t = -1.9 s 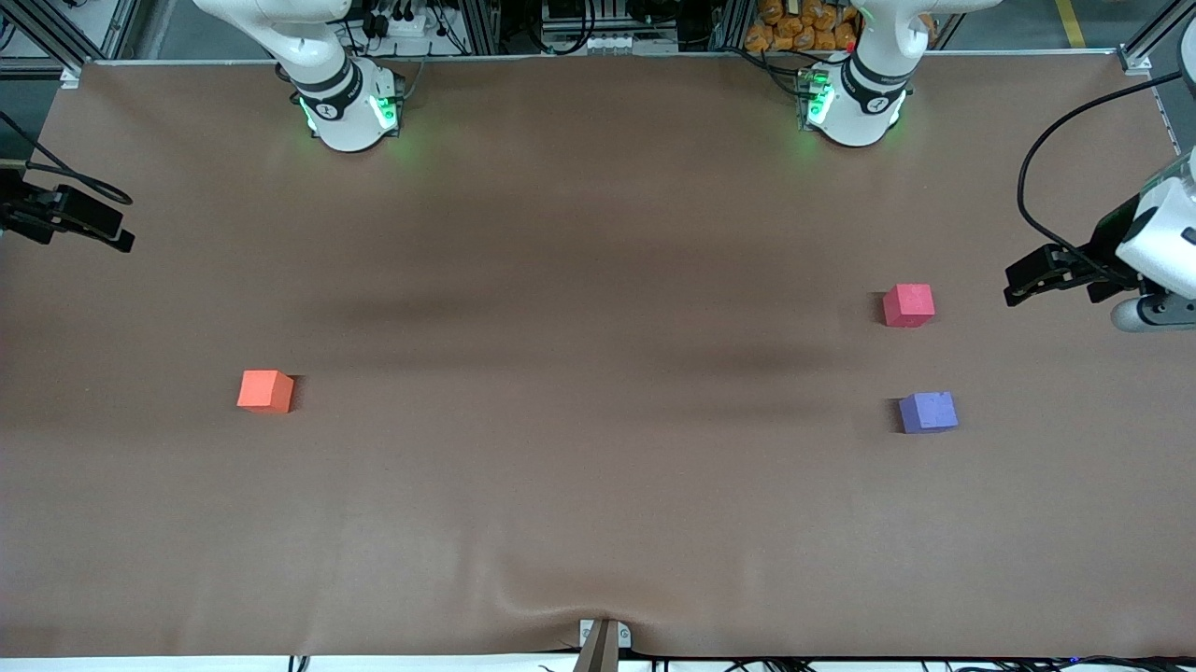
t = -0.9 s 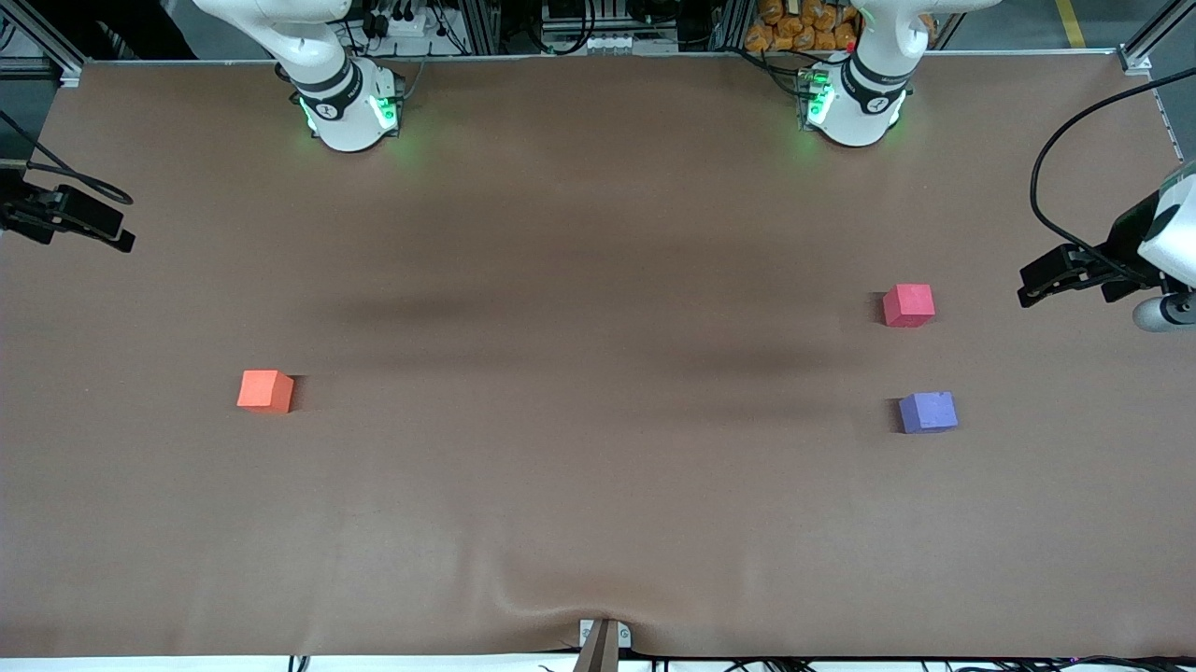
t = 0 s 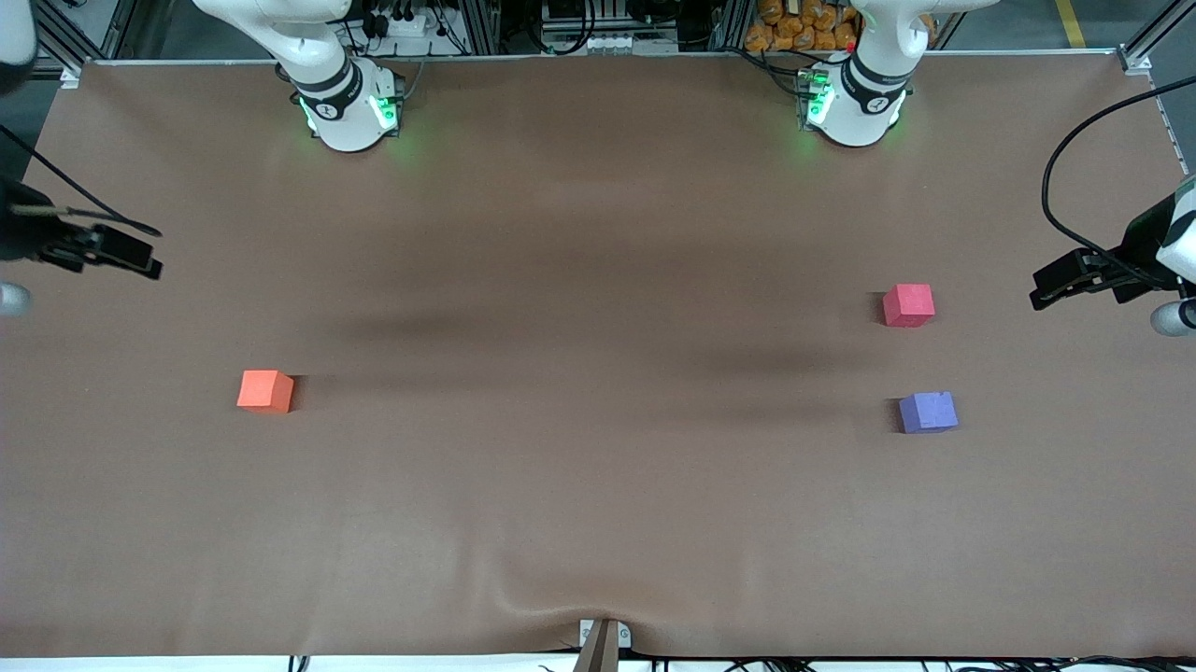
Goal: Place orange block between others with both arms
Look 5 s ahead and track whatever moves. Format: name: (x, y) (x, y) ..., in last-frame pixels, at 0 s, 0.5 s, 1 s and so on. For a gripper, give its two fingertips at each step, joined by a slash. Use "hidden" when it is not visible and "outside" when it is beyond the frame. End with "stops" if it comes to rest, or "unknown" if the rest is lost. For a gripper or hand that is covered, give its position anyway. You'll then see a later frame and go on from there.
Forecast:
orange block: (265, 390) (265, 390) (265, 390) (265, 390) (265, 390) (265, 390) (265, 390) (263, 390) (265, 390) (366, 392) (487, 379)
robot's right gripper: (82, 262)/(153, 268) (173, 314)/(238, 315) (175, 342)/(234, 347) (206, 365)/(259, 370) (219, 380)/(269, 382) (224, 391)/(272, 393) (232, 390)/(278, 392) (245, 390)/(276, 392) (242, 392)/(271, 392) (328, 401)/(359, 395) (476, 378)/(505, 375)

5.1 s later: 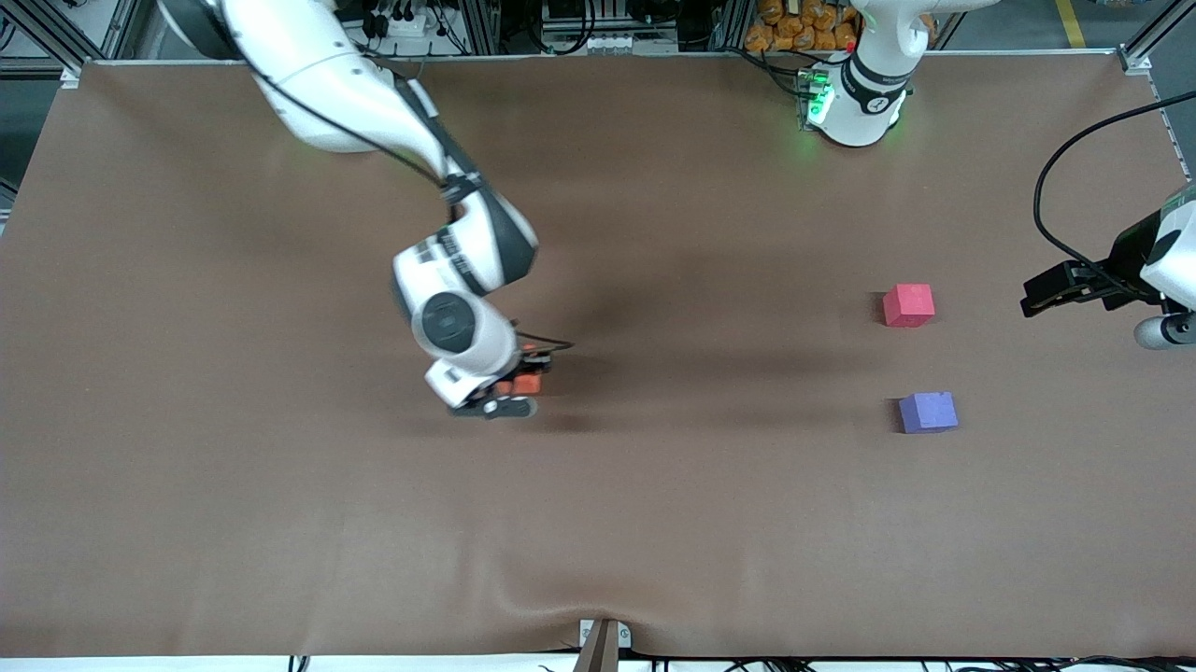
orange block: (520, 375) (564, 343) stops
robot's left gripper: (1028, 311)/(1102, 303) (1028, 311)/(1102, 304) (1027, 312)/(1101, 304) (1017, 313)/(1091, 306) (876, 331)/(945, 336) (747, 353)/(811, 355) (640, 356)/(698, 354) (581, 357)/(635, 353) (557, 340)/(609, 338) (544, 343)/(594, 346) (538, 337)/(587, 341)
robot's right gripper: (506, 369)/(535, 369) (552, 342)/(579, 344) (540, 349)/(589, 353) (412, 358)/(471, 367) (285, 370)/(346, 374) (157, 361)/(219, 358) (96, 296)/(163, 295) (71, 276)/(144, 268) (59, 251)/(134, 244) (52, 240)/(128, 234) (37, 234)/(114, 229)

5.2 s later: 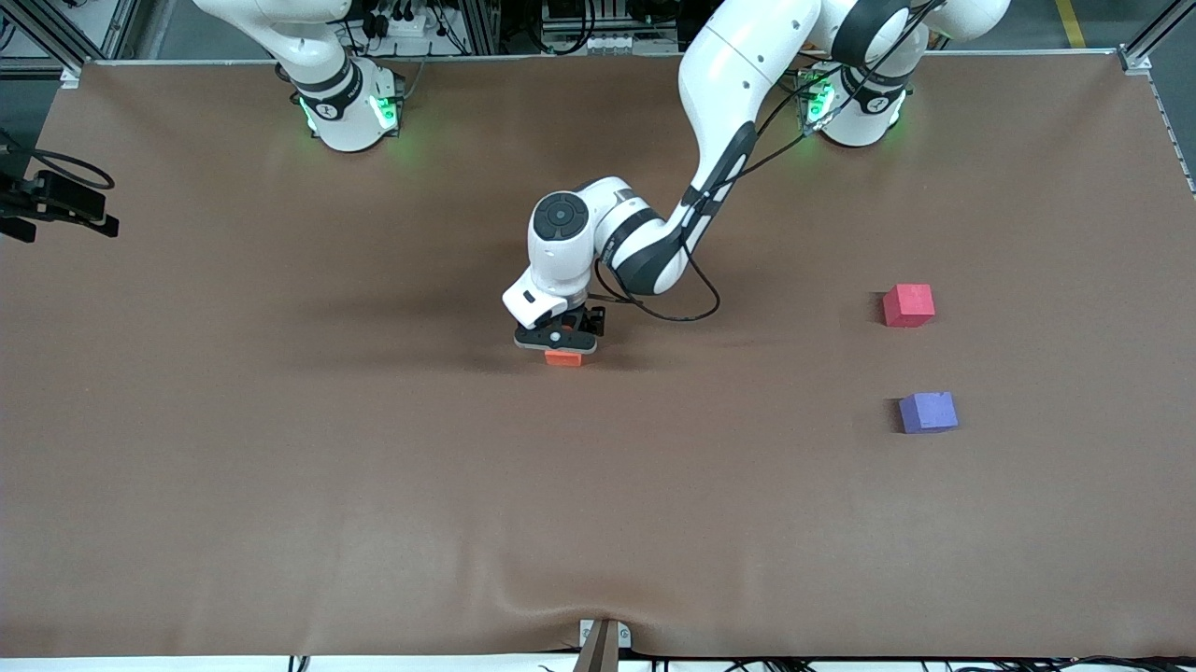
orange block: (564, 343) (614, 347) (664, 350) (757, 348) (873, 345) (923, 343) (930, 350) (927, 355) (921, 355) stops
robot's left gripper: (538, 333)/(583, 338) (560, 346)/(588, 349) (620, 361)/(648, 359) (759, 368)/(790, 366) (867, 344)/(898, 344) (917, 340)/(946, 340) (926, 345)/(955, 346) (916, 353)/(943, 354) (908, 355)/(934, 356) (899, 354)/(941, 356) (899, 360)/(950, 362)

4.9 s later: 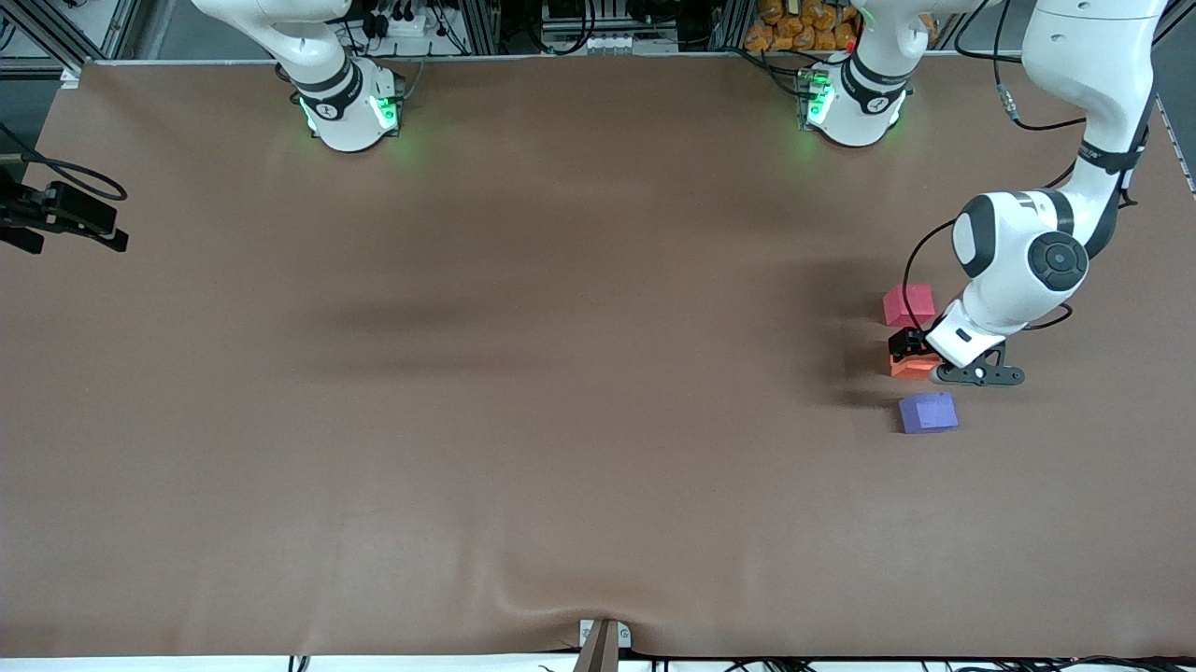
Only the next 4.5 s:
robot's left gripper: (898, 359)/(949, 361) (921, 361)/(976, 363) (950, 368)/(1010, 371) (963, 368)/(1028, 373) (1001, 345)/(1074, 350) (1024, 254)/(1106, 258) (1038, 235)/(1123, 239) (1062, 238)/(1148, 238) stops

